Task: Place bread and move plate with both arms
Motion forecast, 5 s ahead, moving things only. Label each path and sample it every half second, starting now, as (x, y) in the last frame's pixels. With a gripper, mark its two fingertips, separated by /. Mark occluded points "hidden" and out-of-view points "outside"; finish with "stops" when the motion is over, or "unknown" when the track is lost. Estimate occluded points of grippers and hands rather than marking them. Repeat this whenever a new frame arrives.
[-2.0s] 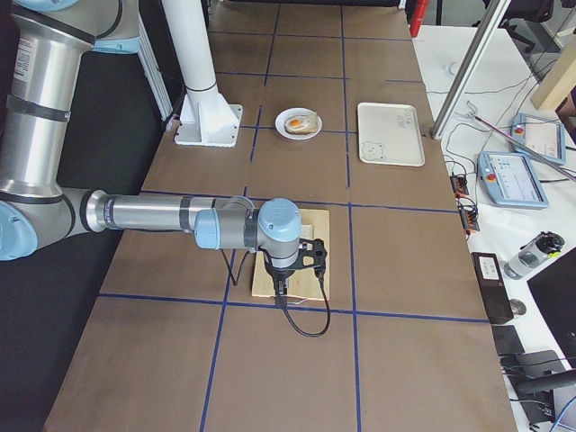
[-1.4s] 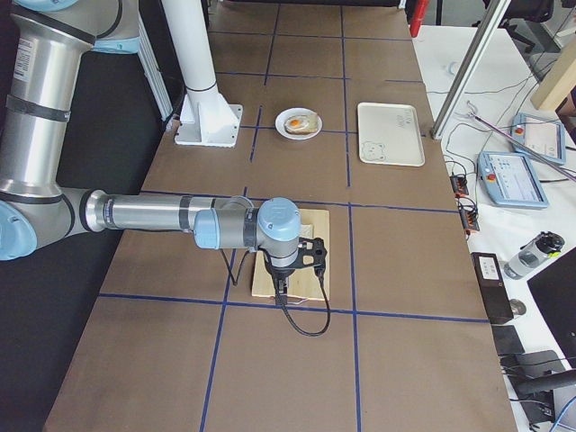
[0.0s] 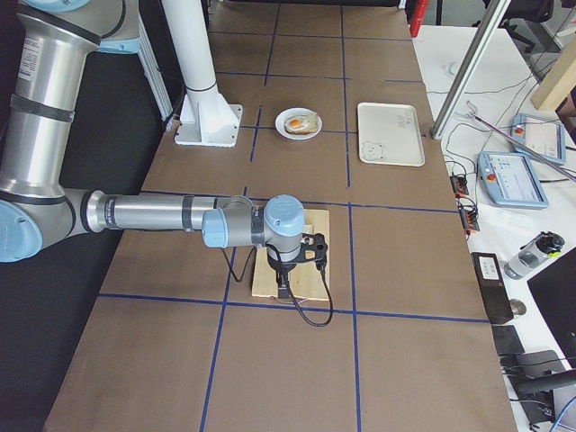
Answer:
bread slice: (297, 239) (297, 239) (297, 239) (297, 239) (297, 239) (297, 239) (297, 239) (297, 234) (303, 208) (313, 162) (309, 133)
robot's right gripper: (282, 262)/(283, 292) (291, 254)/(291, 281) (294, 240)/(291, 265) (295, 239)/(293, 262) (296, 241)/(295, 260) (294, 243)/(293, 259) (294, 247)/(294, 254) (295, 244)/(295, 245) (294, 224)/(294, 225) (309, 172)/(309, 173) (305, 121)/(305, 121)

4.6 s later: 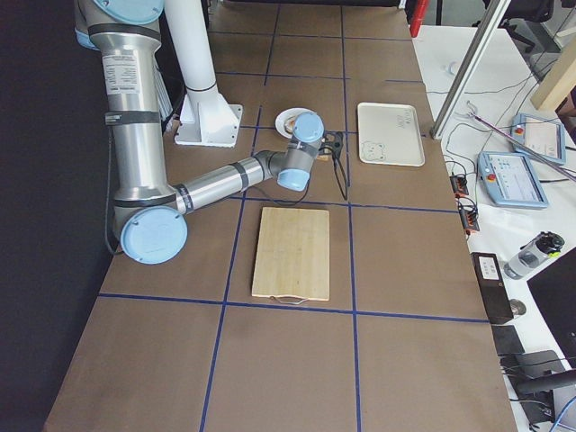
bread slice: (316, 150) (307, 128) (303, 118) stops
robot's left gripper: outside outside outside outside outside outside outside outside (321, 18)/(323, 21) (314, 52)/(318, 53) (307, 82)/(311, 81)
robot's right gripper: (311, 156)/(311, 157) (301, 116)/(301, 116) (300, 114)/(300, 115) (302, 120)/(302, 121) (303, 123)/(303, 124) (302, 125)/(302, 125) (302, 122)/(302, 128) (305, 116)/(305, 136) (314, 140)/(311, 163) (314, 169)/(311, 193) (310, 188)/(308, 213)

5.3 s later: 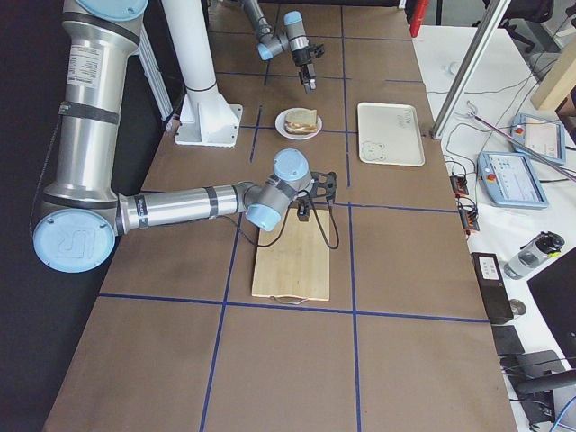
bread slice: (301, 117) (301, 117) (301, 117) (301, 117) (301, 117) (303, 118) (309, 118) (332, 115) (355, 113) (373, 116) (390, 120)
white plate with egg toast: (299, 123) (299, 123) (299, 123) (299, 123) (299, 123) (299, 124) (305, 124) (327, 121) (350, 119) (368, 122) (385, 126)
robot's left gripper: (310, 92)/(314, 89) (306, 101)/(310, 96) (301, 107)/(304, 103) (297, 111)/(300, 108) (296, 114)/(298, 112) (295, 115)/(296, 114) (296, 113)/(296, 113) (312, 105)/(313, 104) (340, 109)/(340, 109) (367, 119)/(368, 119) (374, 119)/(375, 119)

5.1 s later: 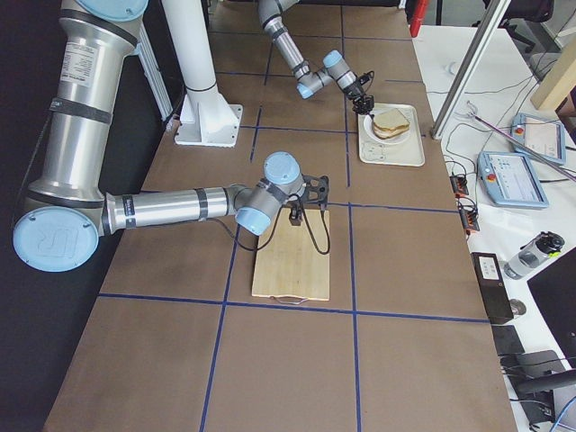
robot's left gripper: (374, 119)/(375, 119) (374, 119)/(378, 116) (370, 105)/(375, 102) (367, 75)/(371, 71) (361, 32)/(363, 30) (355, 9)/(354, 12) outside/(339, 4) outside stops
robot's right gripper: (303, 194)/(300, 220) (303, 195)/(300, 220) (303, 196)/(300, 222) (304, 202)/(302, 228) (305, 226)/(305, 253) (302, 266)/(302, 295) (294, 281)/(293, 312) (286, 283)/(286, 315) (276, 276)/(279, 308) (276, 273)/(278, 305) (279, 269)/(283, 301)

